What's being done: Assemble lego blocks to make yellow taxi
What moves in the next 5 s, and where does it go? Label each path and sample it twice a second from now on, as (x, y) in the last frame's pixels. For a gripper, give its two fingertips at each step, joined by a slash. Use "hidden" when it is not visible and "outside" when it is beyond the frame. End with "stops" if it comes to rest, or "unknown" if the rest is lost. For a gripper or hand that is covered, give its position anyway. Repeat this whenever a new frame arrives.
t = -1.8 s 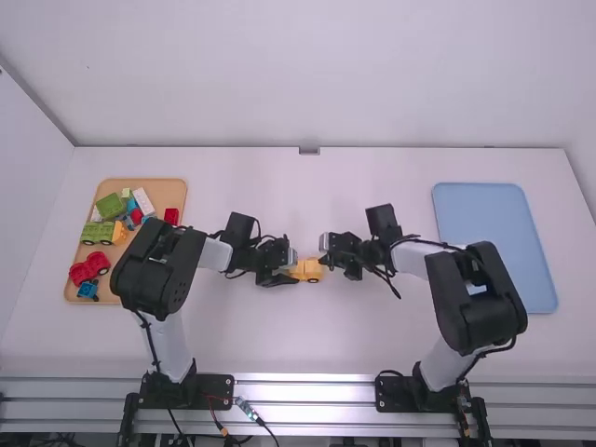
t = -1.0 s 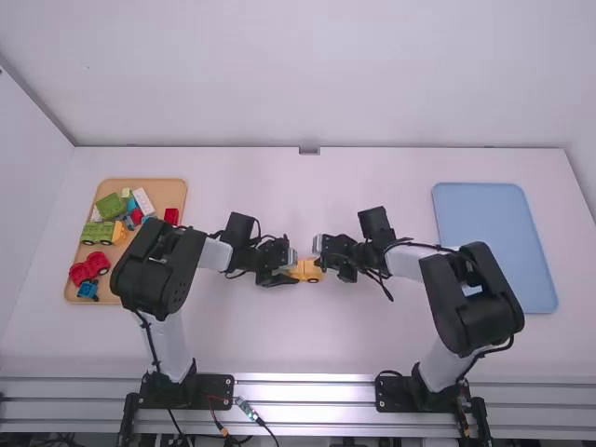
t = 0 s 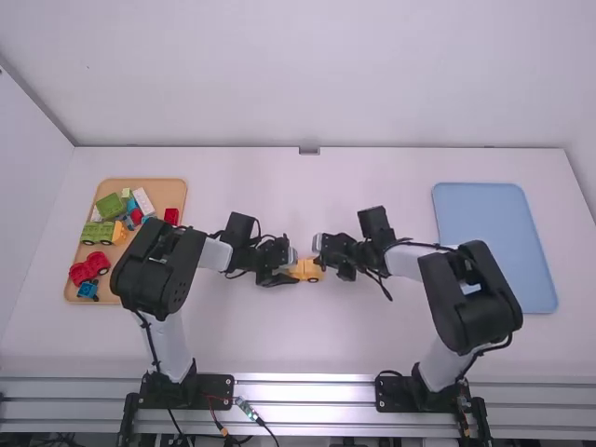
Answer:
robot's left gripper: (297, 260)/(297, 280) (297, 260)/(297, 280) (294, 258)/(295, 278) (291, 256)/(293, 275) (296, 259)/(296, 279) (296, 259)/(296, 279) (293, 253)/(294, 286) (271, 223)/(283, 251) (194, 195)/(230, 213) (130, 226)/(173, 221) (80, 226)/(121, 209)
robot's right gripper: (315, 261)/(315, 261) (313, 265)/(313, 265) (310, 262)/(310, 262) (307, 260)/(307, 260) (310, 262)/(310, 262) (328, 255)/(339, 230) (325, 253)/(347, 226) (331, 248)/(356, 224) (332, 241)/(359, 219) (333, 237)/(360, 215) (332, 236)/(360, 214)

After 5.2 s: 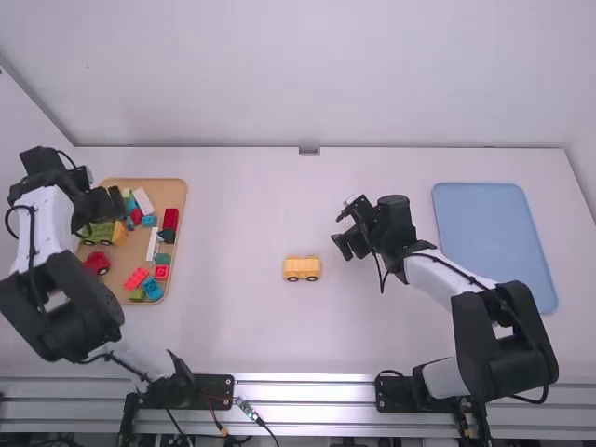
robot's left gripper: (83, 223)/(122, 208) (94, 222)/(131, 215) (111, 233)/(144, 227) (114, 230)/(144, 226) (112, 238)/(142, 234) (114, 238)/(140, 235) (115, 241)/(140, 236) (118, 243)/(139, 237) (118, 241)/(137, 235) (121, 241)/(135, 236) (124, 240)/(132, 237)

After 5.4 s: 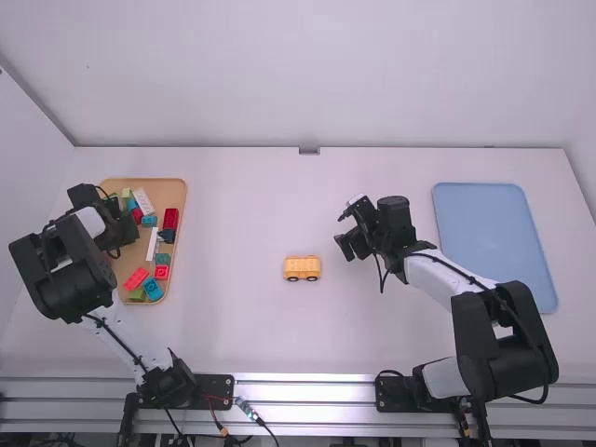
yellow lego block: hidden hidden hidden hidden (241, 229) (256, 238) (274, 249) (284, 255) (290, 262) (295, 268) (300, 271)
robot's left gripper: (125, 239)/(131, 237) (122, 234)/(127, 232) (122, 215)/(128, 213) (186, 221)/(193, 221) (238, 232)/(243, 234) (263, 242)/(266, 244) (275, 254)/(278, 257) (285, 262)/(287, 265) (294, 271)/(296, 275) (295, 274)/(296, 277) (299, 274)/(300, 278)
robot's right gripper: (335, 237)/(363, 216) (335, 237)/(363, 216) (327, 223)/(354, 200) (319, 225)/(344, 198) (304, 240)/(314, 201) (302, 250)/(301, 206) (306, 262)/(299, 218) (309, 284)/(295, 241) (304, 281)/(290, 248) (306, 288)/(292, 259) (307, 287)/(294, 262)

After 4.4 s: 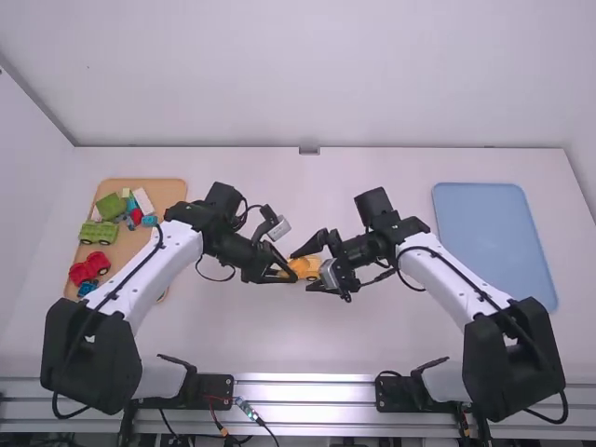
yellow lego block: (294, 268) (299, 270) (300, 272) (298, 273) (302, 281) (303, 281) (303, 282) (303, 283) (310, 262) (320, 240) (329, 227)
robot's left gripper: (295, 274)/(296, 277) (299, 274)/(300, 277) (300, 276)/(301, 279) (297, 276)/(299, 279) (303, 288)/(304, 292) (303, 288)/(303, 292) (302, 287)/(303, 291) (302, 282)/(304, 294) (294, 259)/(303, 288) (255, 223)/(281, 256) (236, 221)/(270, 245)
robot's right gripper: (306, 287)/(292, 258) (307, 287)/(294, 262) (307, 285)/(296, 263) (309, 291)/(292, 257) (308, 288)/(293, 261) (309, 289)/(298, 270) (307, 288)/(301, 278) (307, 288)/(301, 278) (308, 268)/(304, 256) (318, 244)/(317, 231) (325, 232)/(328, 223)

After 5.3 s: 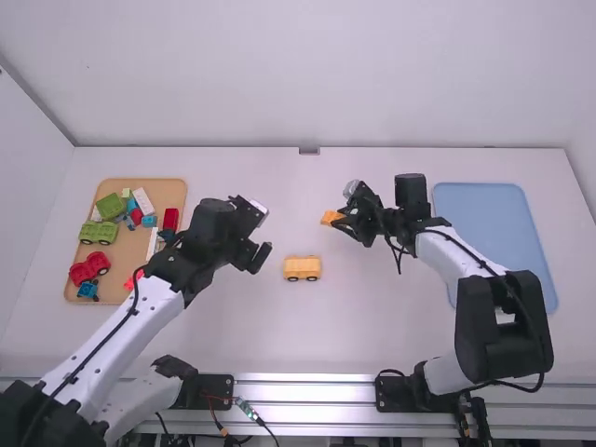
yellow lego block: (334, 220) (348, 242) (357, 255) (359, 255) (359, 257) stops
robot's right gripper: (332, 222)/(337, 214) (345, 240)/(353, 235) (354, 263)/(363, 261) (345, 261)/(373, 255) (342, 260)/(373, 246) (352, 265)/(381, 246) (349, 268)/(376, 247) (348, 264)/(373, 244) (348, 265)/(370, 249) (350, 261)/(368, 247) (354, 266)/(372, 252)

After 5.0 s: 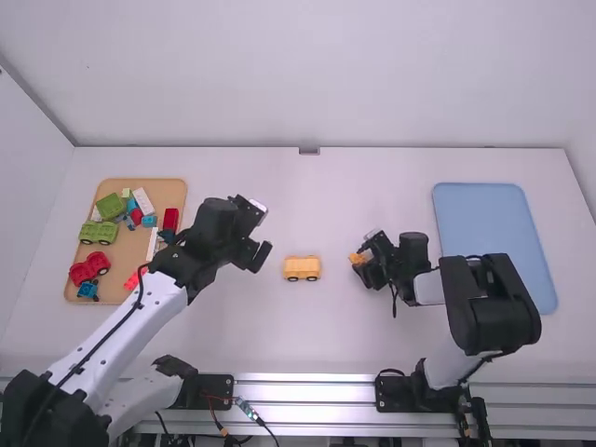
yellow lego block: (360, 261) (360, 261) (359, 261) (359, 260) (359, 260) (353, 257) (340, 249) (326, 251) (319, 254) stops
robot's left gripper: (234, 222)/(268, 244) (235, 221)/(268, 243) (235, 221)/(268, 243) (234, 221)/(268, 243) (234, 222)/(268, 245) (236, 224)/(268, 249) (258, 232)/(277, 265) (270, 243)/(275, 279) (289, 246)/(289, 281) (297, 247)/(298, 282) (299, 256)/(299, 283)
robot's right gripper: (354, 266)/(372, 252) (353, 269)/(368, 257) (356, 267)/(367, 257) (355, 265)/(363, 257) (355, 265)/(362, 258) (354, 263)/(361, 257) (339, 252)/(344, 244) (321, 257)/(325, 247) (317, 259)/(319, 248) stops

